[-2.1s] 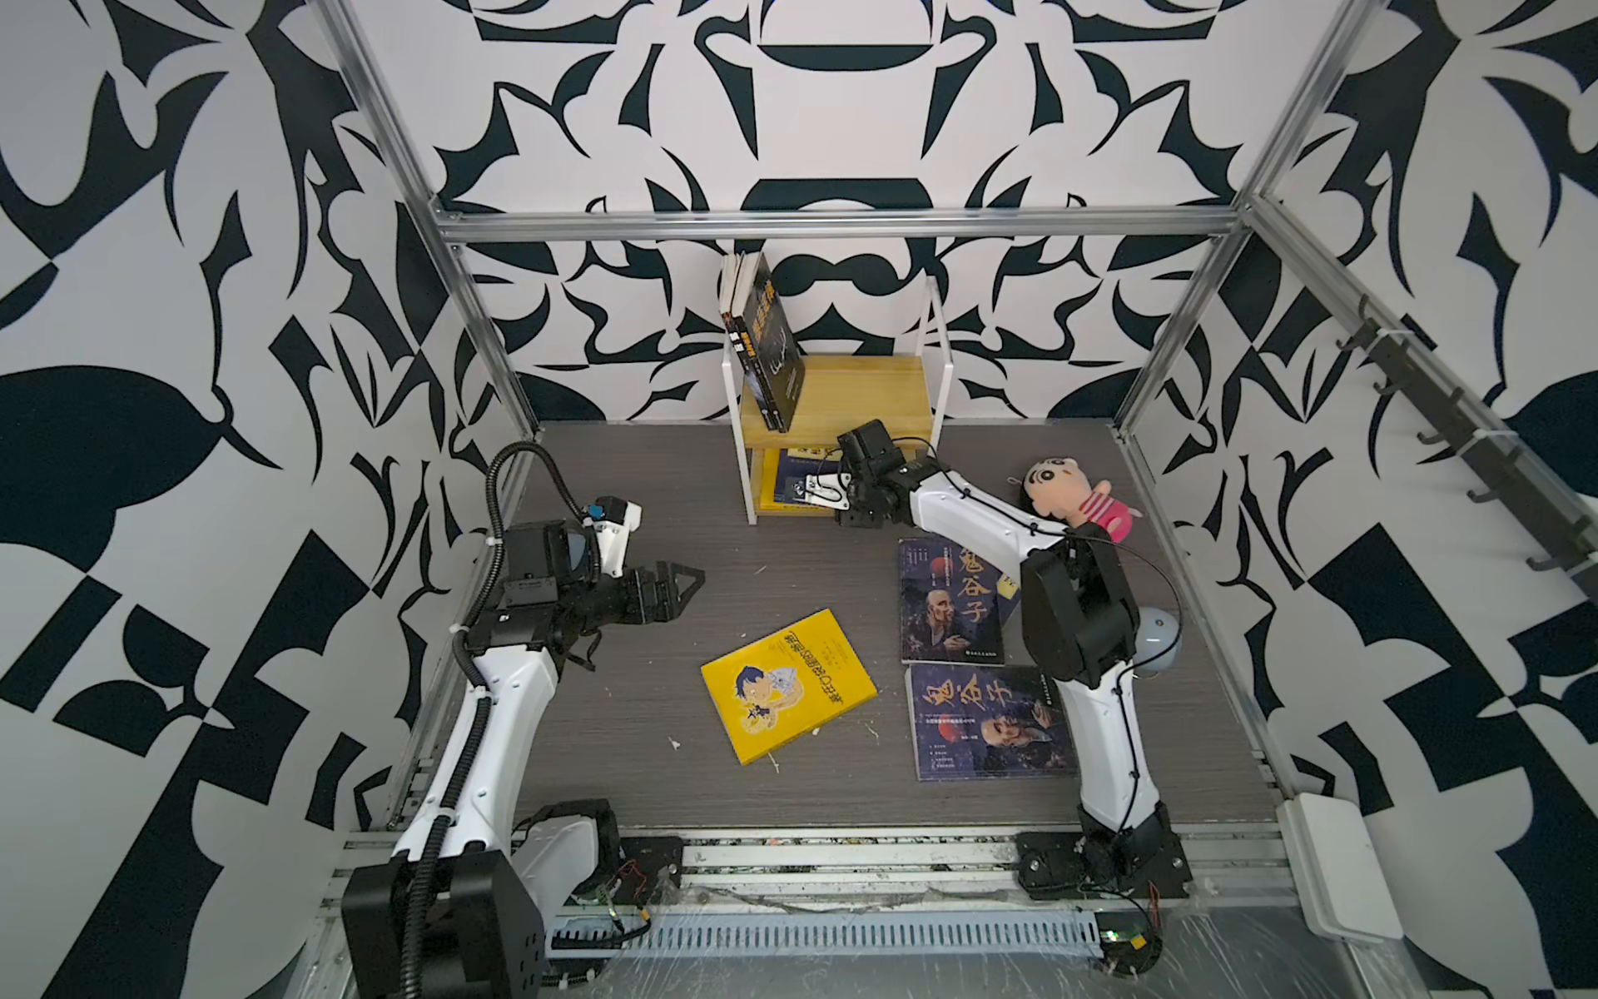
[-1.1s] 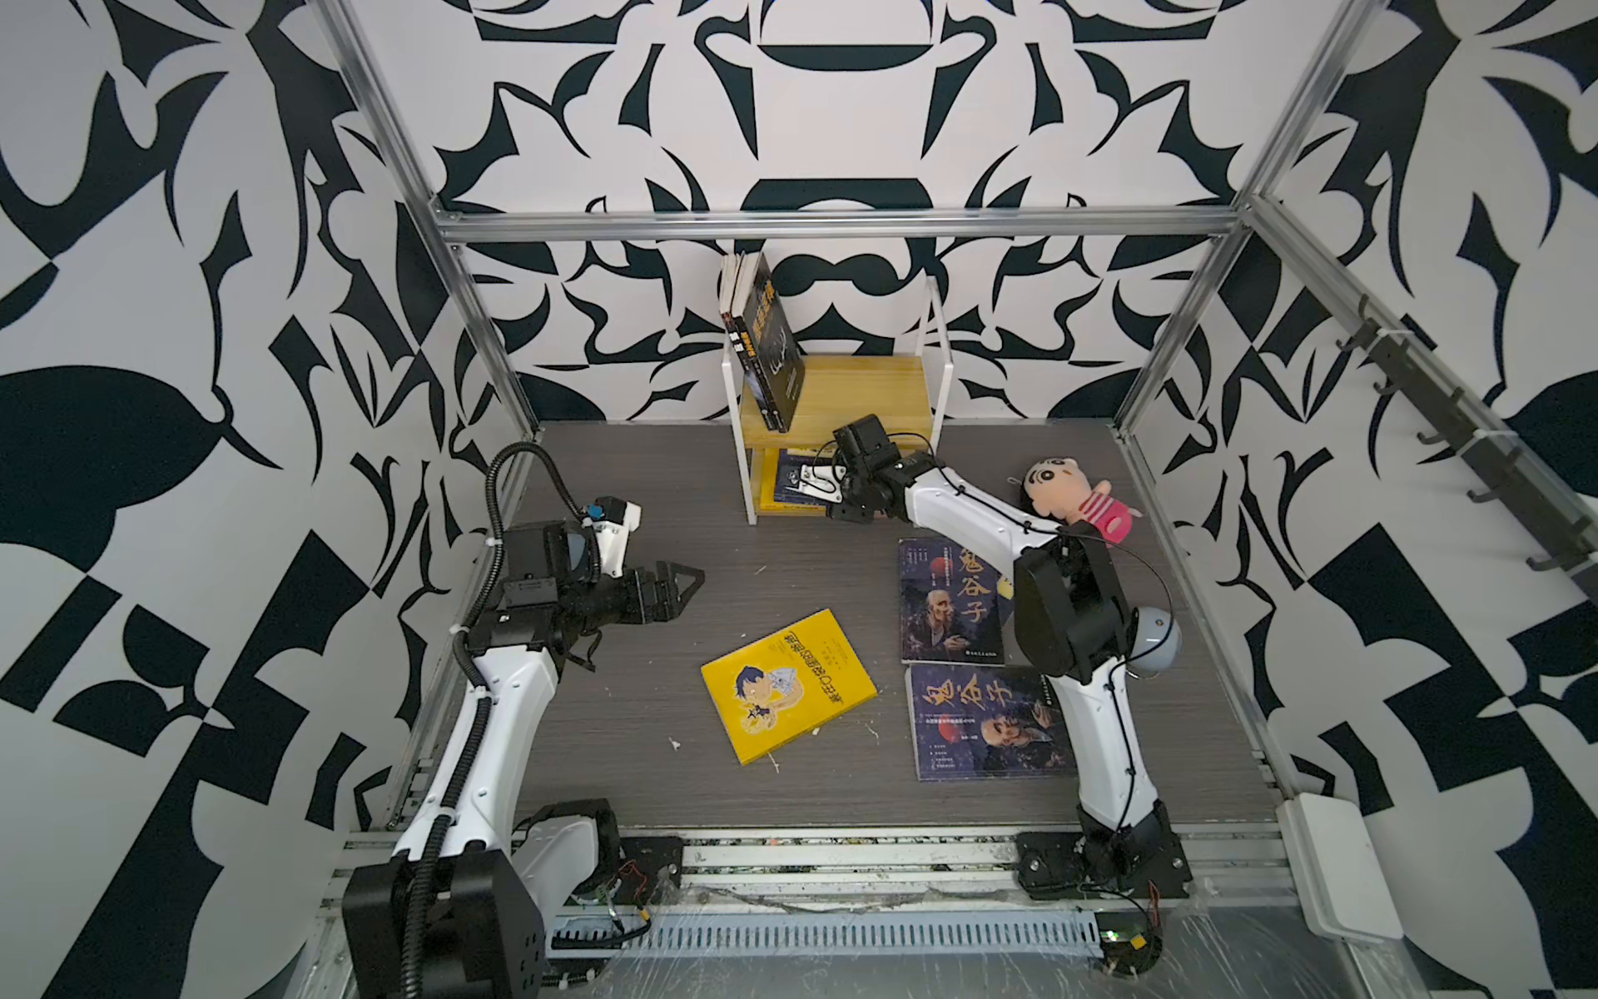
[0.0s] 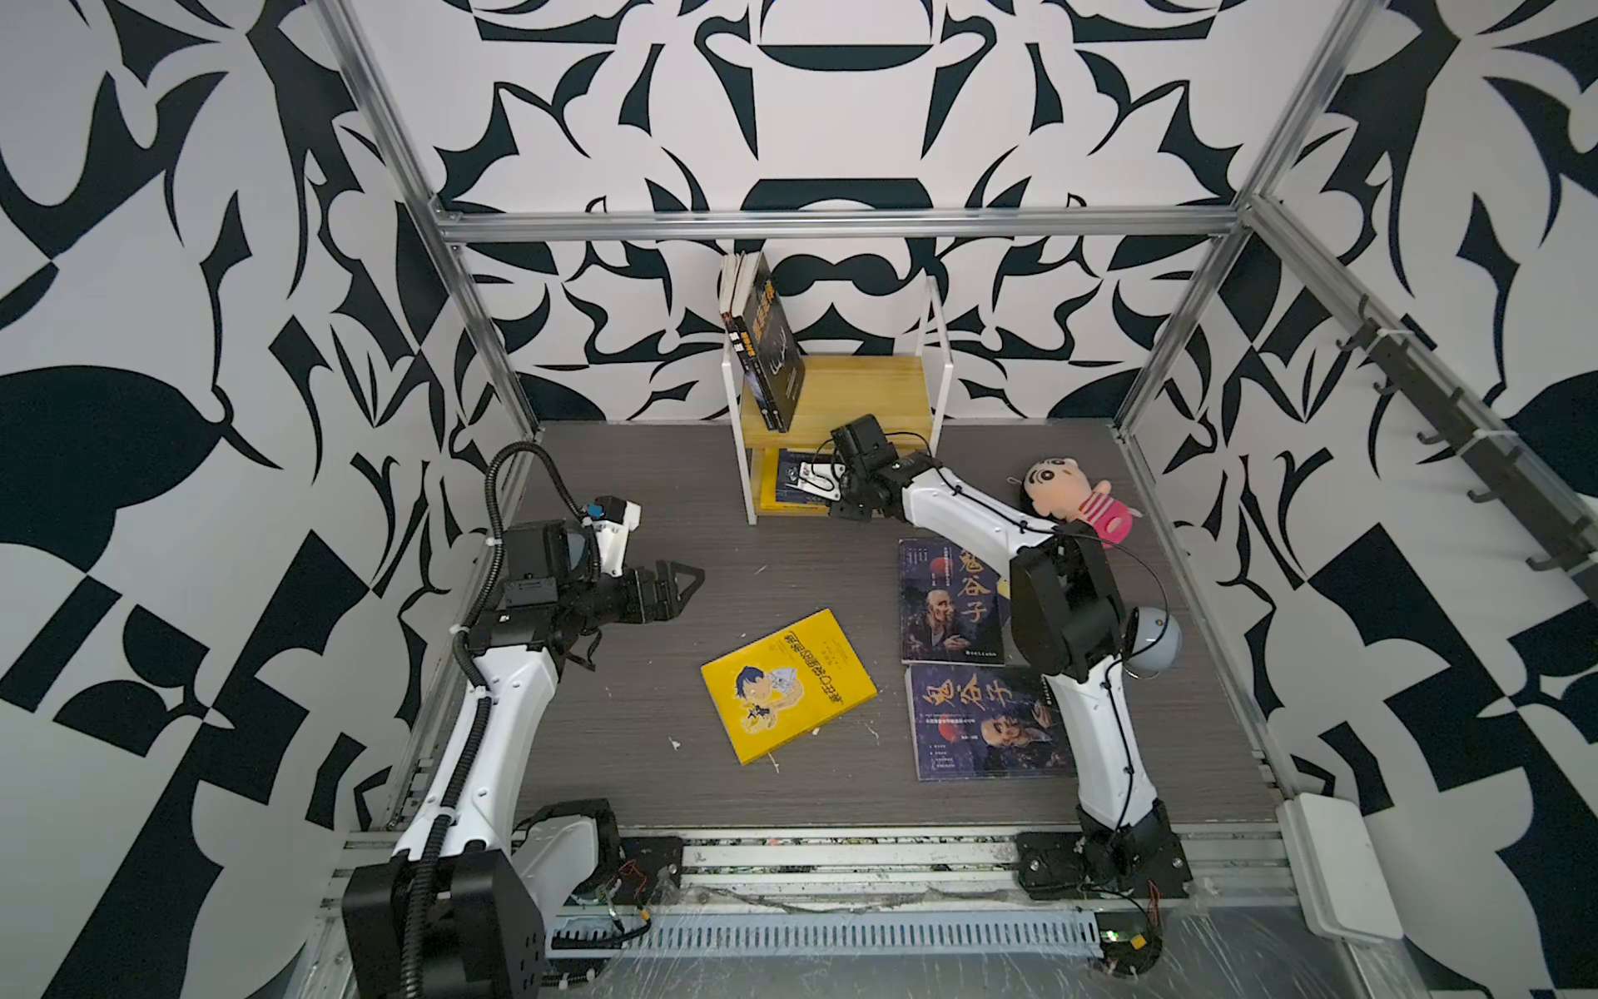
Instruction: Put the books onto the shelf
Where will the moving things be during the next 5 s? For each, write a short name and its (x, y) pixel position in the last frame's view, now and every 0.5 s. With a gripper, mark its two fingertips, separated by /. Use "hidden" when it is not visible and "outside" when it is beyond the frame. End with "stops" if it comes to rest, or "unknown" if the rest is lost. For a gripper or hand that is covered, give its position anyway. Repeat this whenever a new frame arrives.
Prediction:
yellow book: (787, 684) (787, 684) (787, 684) (787, 684) (787, 684) (787, 684) (773, 686) (770, 678) (772, 666) (777, 657) (783, 649)
robot's left gripper: (653, 576)/(702, 575) (653, 576)/(701, 575) (652, 576)/(700, 574) (651, 576)/(699, 574) (660, 595)/(700, 570) (675, 693)/(706, 639) (688, 706)/(717, 655) (701, 690)/(725, 657) (717, 660)/(726, 649) (722, 645)/(725, 641) (721, 643)/(725, 639)
robot's right gripper: (835, 494)/(838, 476) (826, 501)/(831, 475) (828, 495)/(832, 477) (828, 511)/(838, 481) (826, 579)/(851, 549) (860, 651)/(892, 644) (831, 686)/(861, 681) (820, 694)/(850, 689) (820, 693)/(849, 688) (834, 679)/(872, 665) (815, 721)/(841, 679)

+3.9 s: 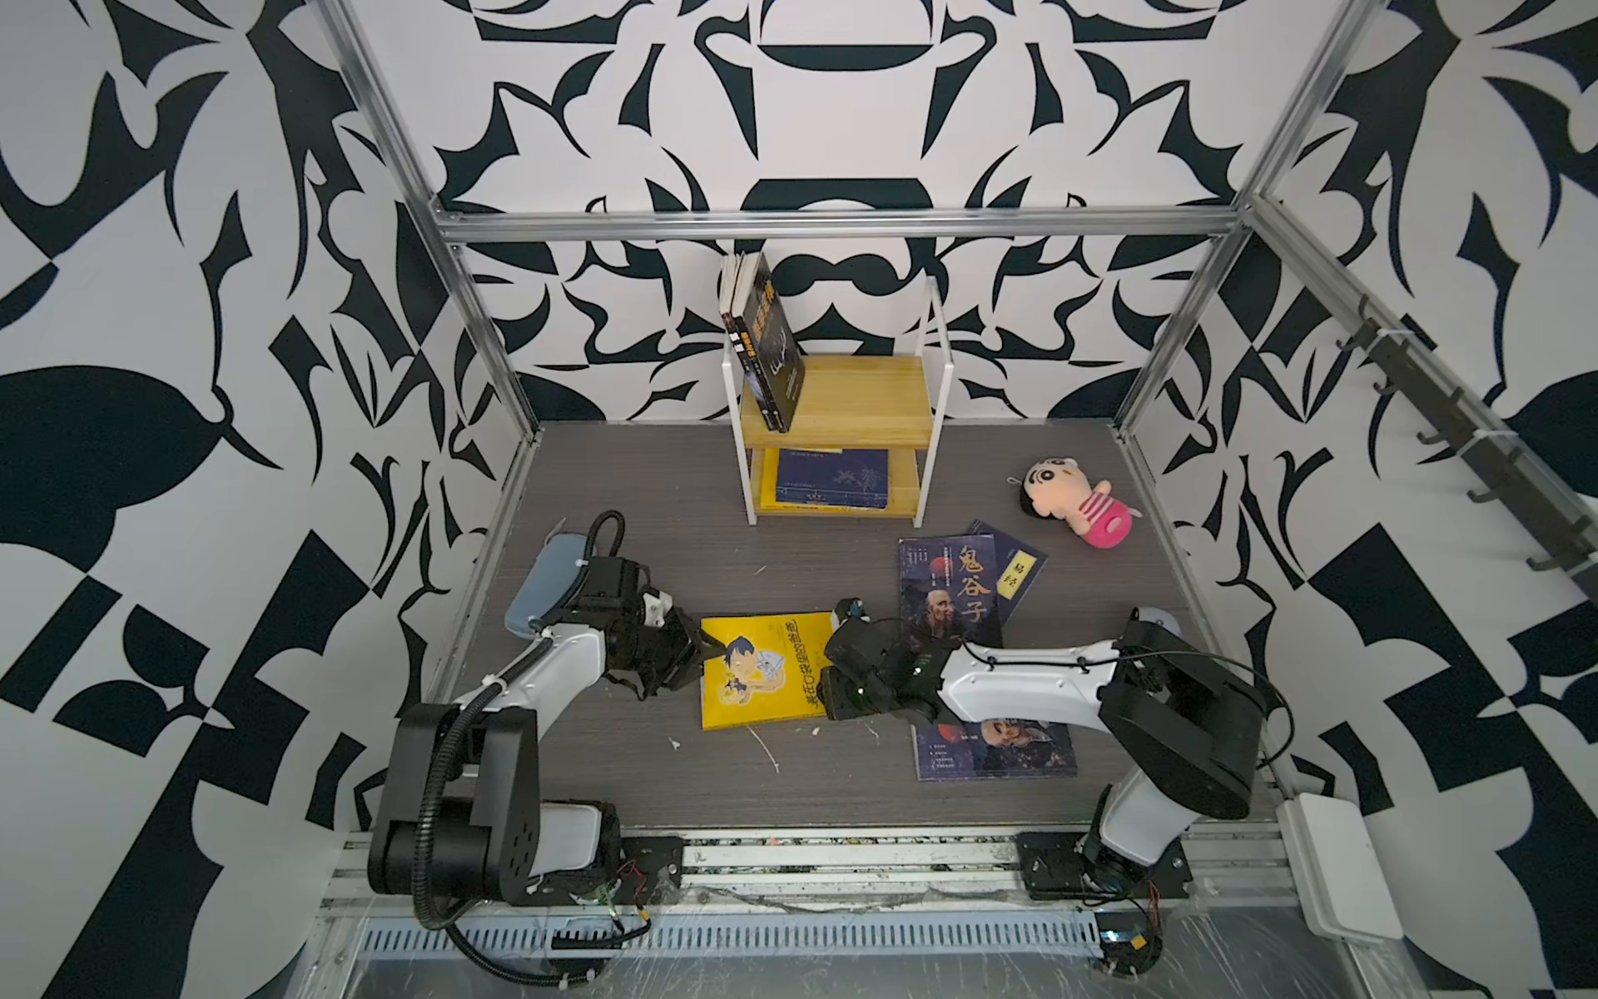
yellow book: (772, 667) (777, 659) (782, 650) (781, 647) (777, 645) (784, 618) (808, 523) (841, 438) (872, 343) (855, 333) (829, 336)
robot's left gripper: (715, 665)/(727, 650) (722, 647)/(726, 642) (721, 643)/(725, 639) (721, 644)/(725, 639) (712, 642)/(725, 624) (652, 598)/(685, 575) (607, 594)/(665, 585) (592, 572)/(659, 577) stops
robot's right gripper: (820, 694)/(849, 689) (830, 681)/(867, 670) (819, 713)/(848, 673) (795, 713)/(808, 673) (790, 679)/(791, 675) (807, 657)/(809, 653) (840, 581)/(844, 578) (856, 478)/(861, 477) (861, 379)/(866, 379) (837, 370)/(841, 370) (814, 372)/(819, 371)

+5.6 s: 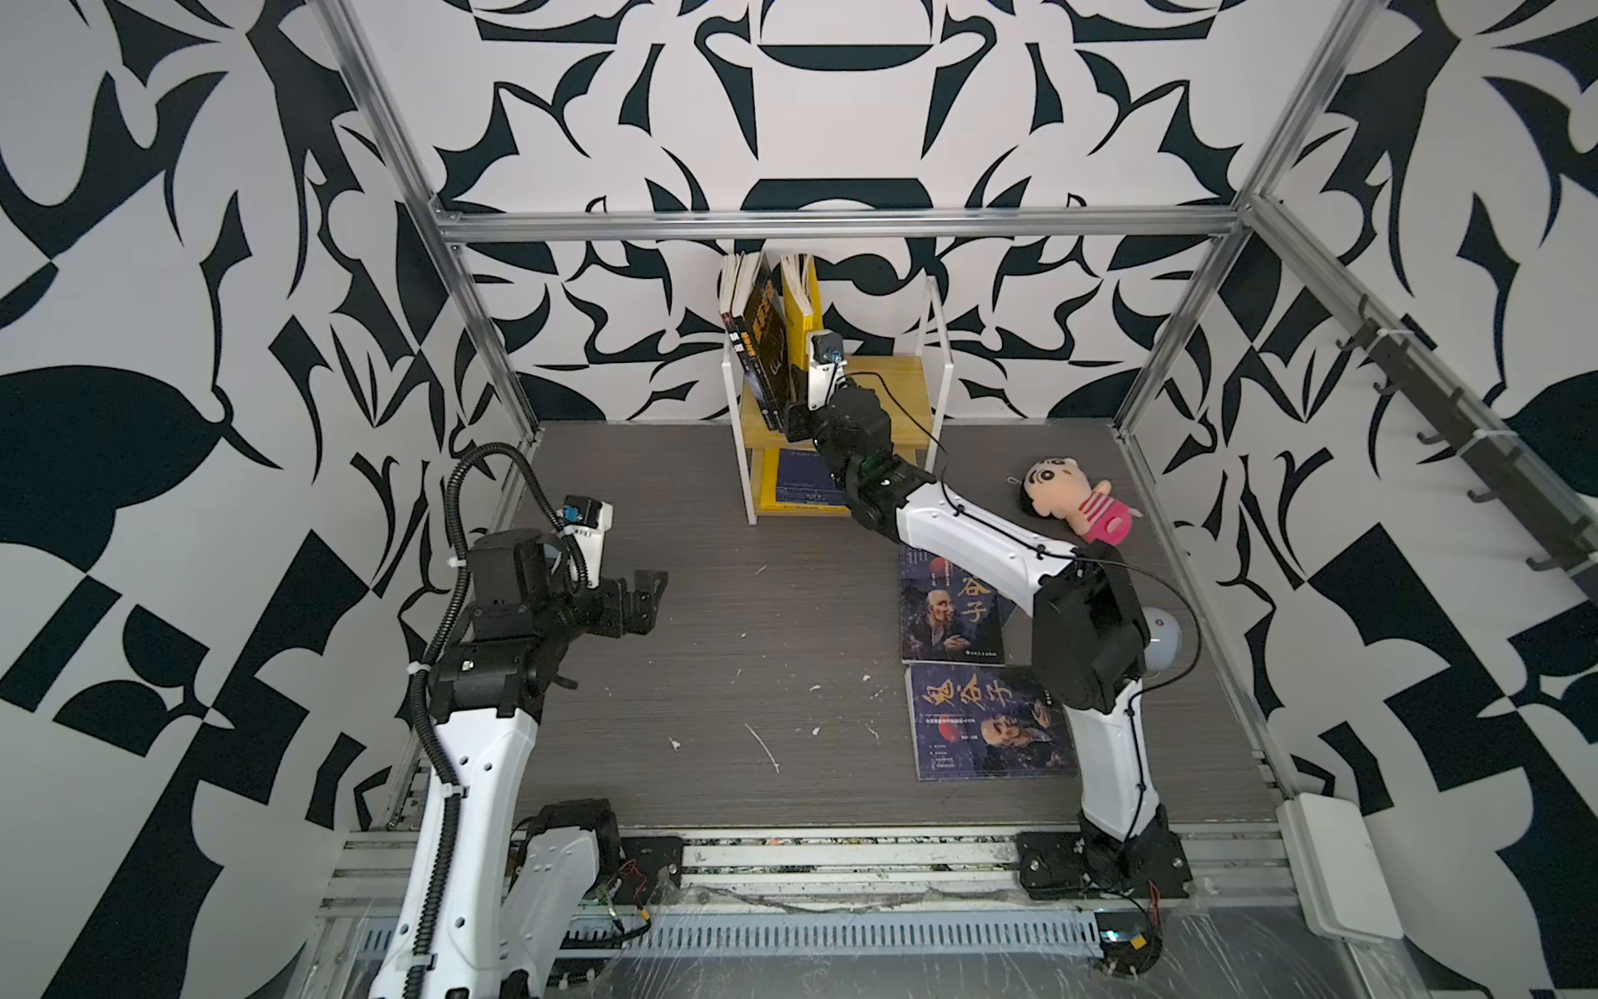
purple book with portrait: (989, 722) (989, 722) (989, 722) (989, 722) (989, 722) (989, 722) (989, 722) (989, 722) (989, 722) (979, 719) (911, 716)
robot's left gripper: (597, 567)/(666, 577) (597, 567)/(665, 577) (596, 567)/(665, 577) (596, 567)/(664, 577) (597, 567)/(665, 576) (602, 569)/(669, 578) (624, 582)/(685, 587) (633, 585)/(687, 579) (632, 585)/(684, 577) (635, 583)/(686, 574) (660, 592)/(706, 582)
robot's right gripper: (795, 371)/(799, 370) (790, 371)/(794, 370) (776, 372)/(787, 368) (767, 386)/(785, 379) (807, 404)/(814, 401) (853, 398)/(856, 397) (922, 492)/(967, 487) (989, 622)/(1043, 634) (1015, 673)/(1065, 702) (1009, 688)/(1051, 718) (947, 694)/(987, 721)

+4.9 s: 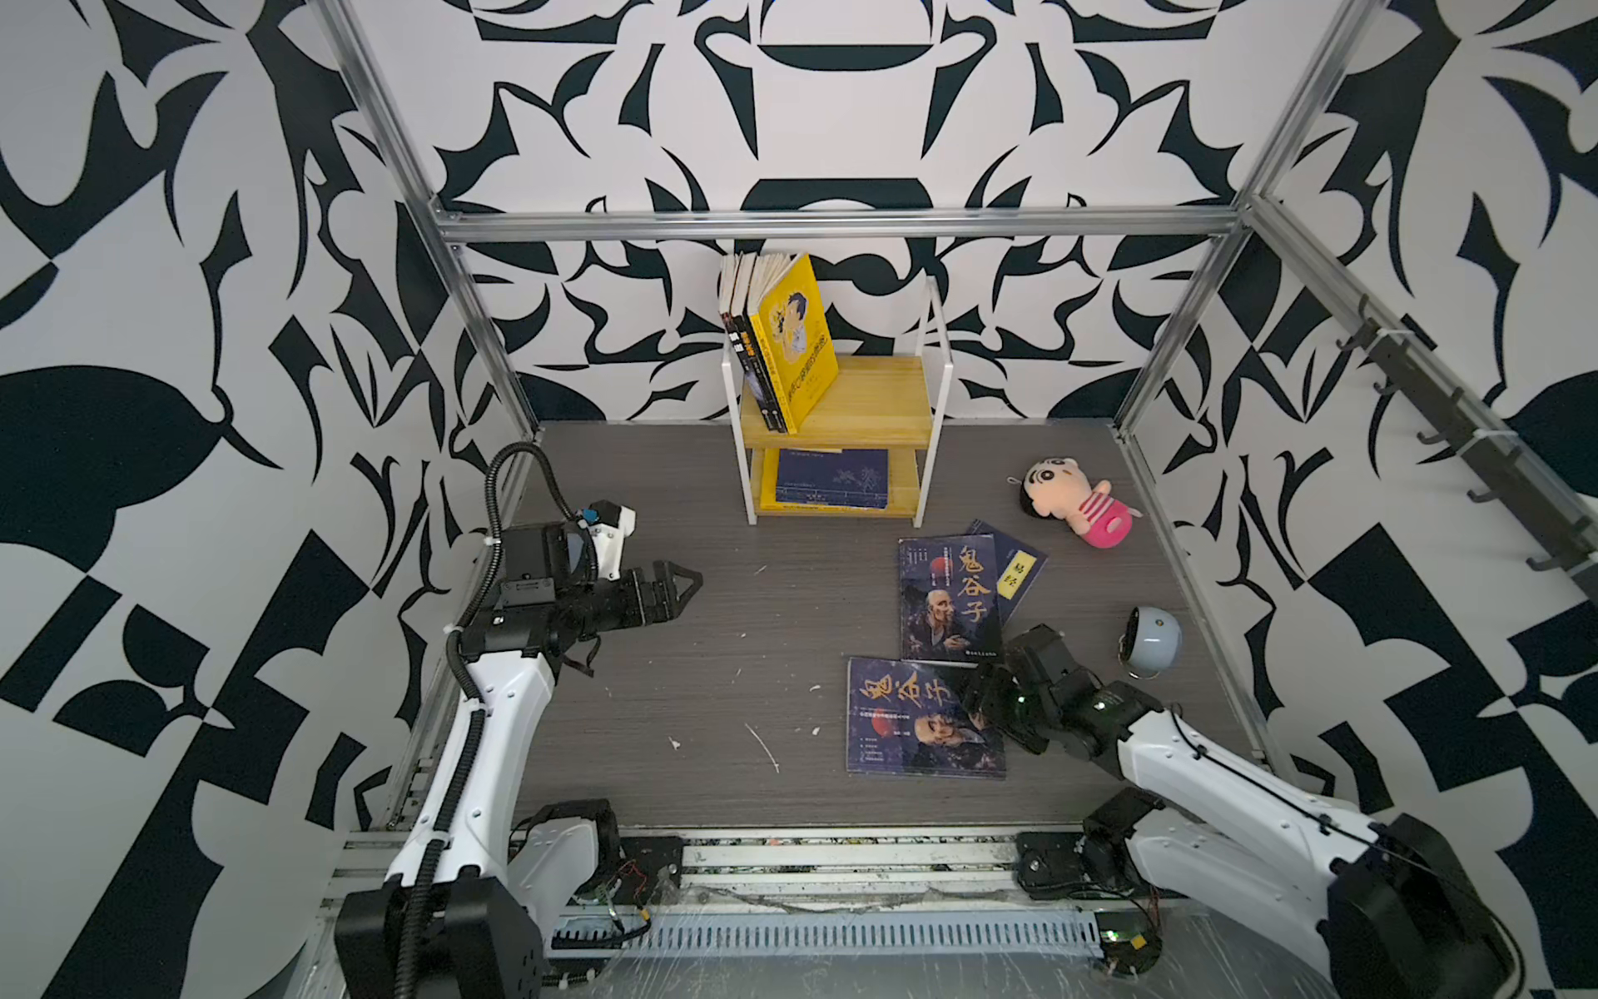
purple book with portrait: (924, 717) (859, 714) (819, 717) (815, 712) (806, 701) (804, 685) stops
robot's left gripper: (652, 588)/(701, 580) (693, 615)/(735, 605) (716, 679)/(752, 664) (735, 708)/(768, 695) (749, 689)/(767, 683) (753, 675)/(757, 673) (749, 667)/(753, 665) (750, 667)/(753, 664) (749, 666)/(753, 664) (749, 664)/(753, 662) (726, 651)/(747, 637)
robot's right gripper: (959, 692)/(999, 719) (895, 691)/(934, 714) (881, 706)/(921, 726) (885, 734)/(923, 748) (848, 722)/(884, 733) (856, 711)/(896, 721) (893, 693)/(942, 684) (844, 726)/(880, 677) (815, 750)/(832, 694) (793, 725)/(803, 696) (798, 703)/(800, 699)

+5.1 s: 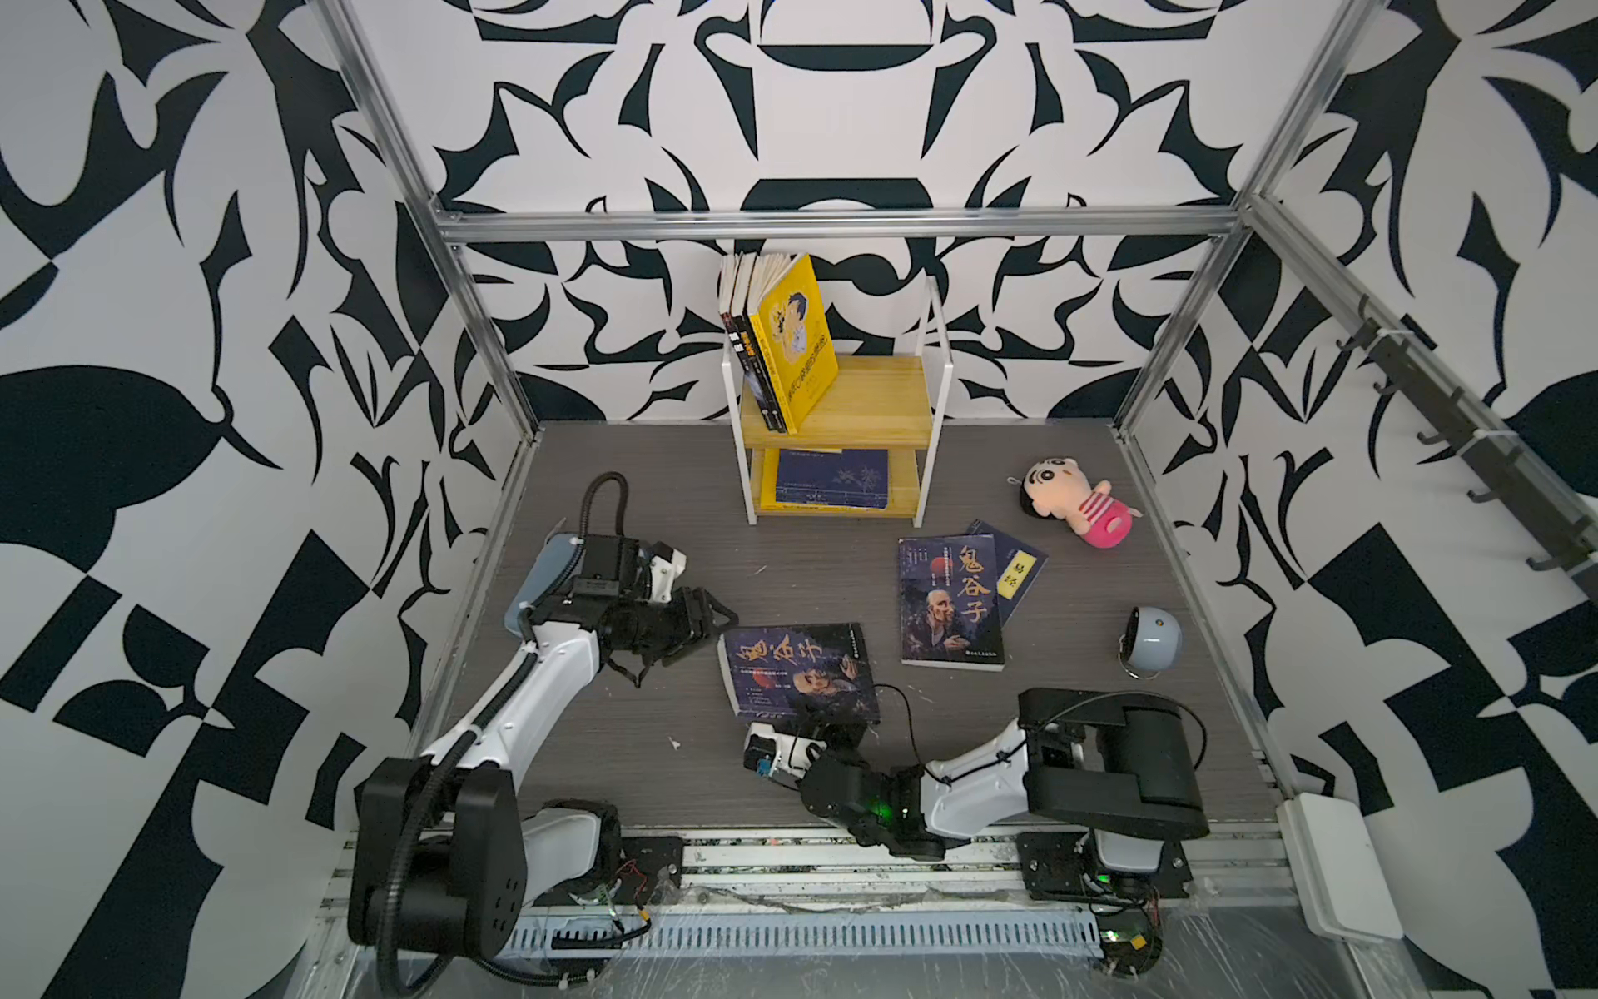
purple book with portrait: (799, 677) (804, 669) (814, 634) (836, 577) (856, 511) (860, 447) (854, 385) (845, 335) (825, 337) (816, 338) (808, 340)
robot's left gripper: (710, 637)/(737, 620) (630, 598)/(671, 580) (616, 598)/(670, 582) (615, 594)/(670, 582) (619, 593)/(674, 583) (624, 593)/(678, 584) (628, 591)/(683, 585) stops
robot's right gripper: (799, 703)/(801, 699) (806, 693)/(808, 689) (826, 660)/(830, 656) (867, 608)/(872, 605) (889, 558)/(894, 555) (888, 432)/(894, 431) (890, 373)/(895, 373) (847, 366)/(852, 366) (826, 362)/(831, 361) (818, 364)/(823, 363) (803, 364)/(808, 363)

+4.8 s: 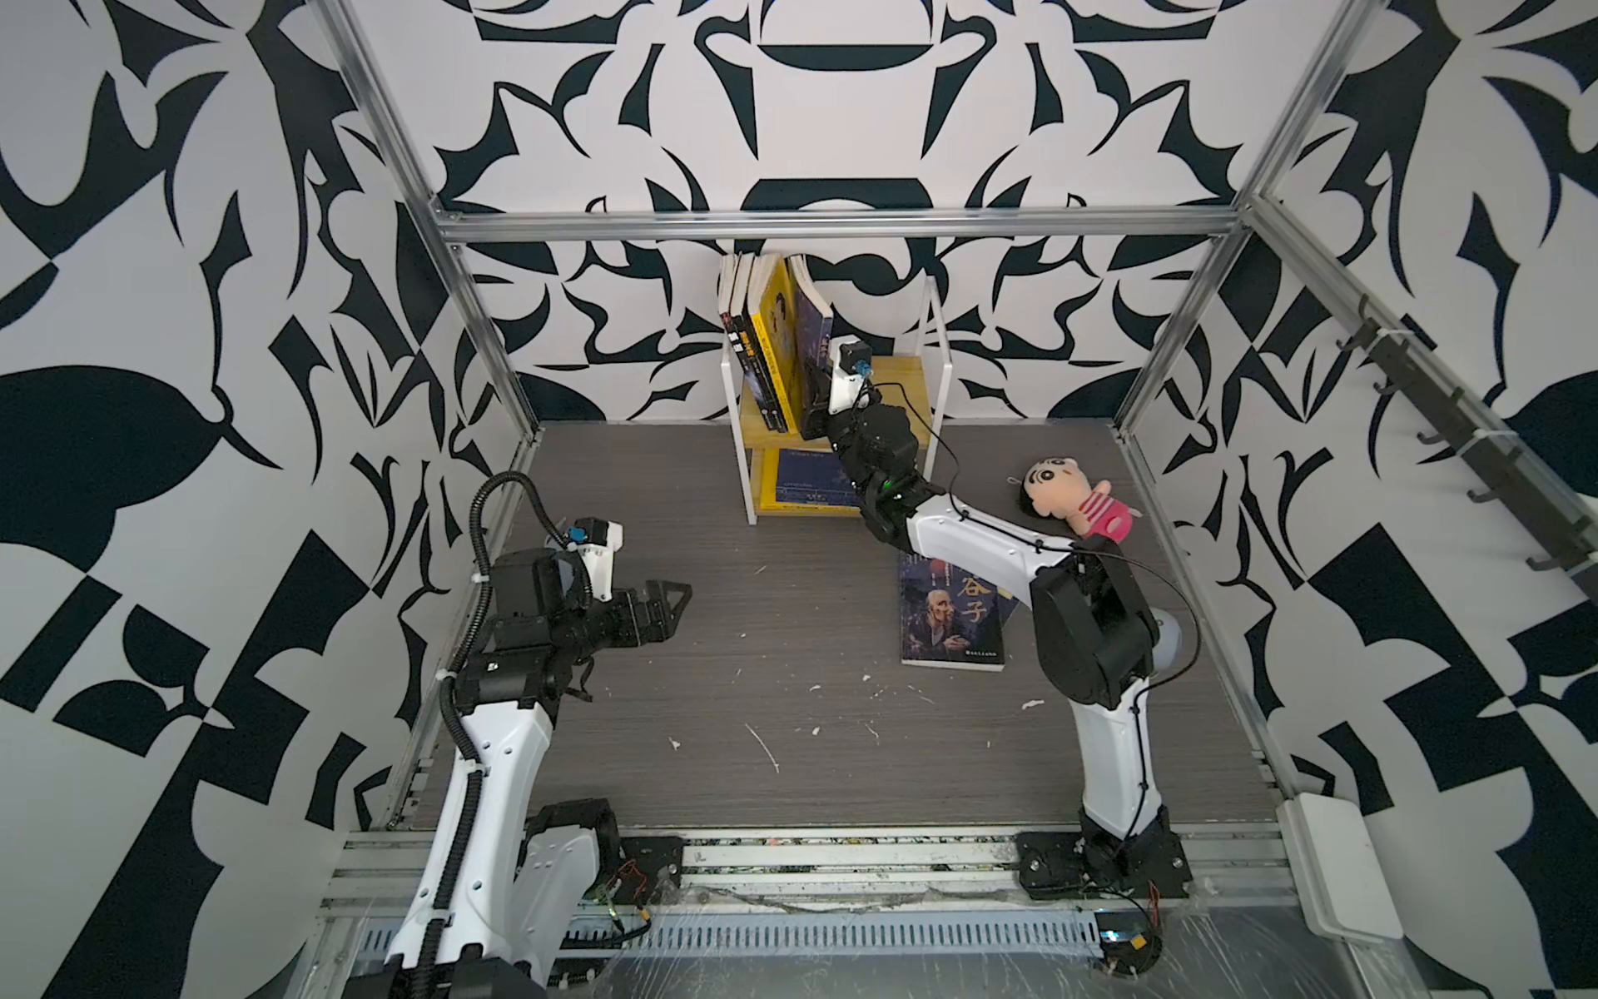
robot's right gripper: (807, 364)/(812, 363) (798, 365)/(807, 362) (781, 378)/(800, 371) (785, 394)/(808, 382) (828, 393)/(834, 391) (842, 387)/(843, 387) (813, 372)/(814, 372) (816, 374)/(821, 372) (810, 380)/(841, 359) (784, 413)/(817, 381) (785, 407)/(810, 382)

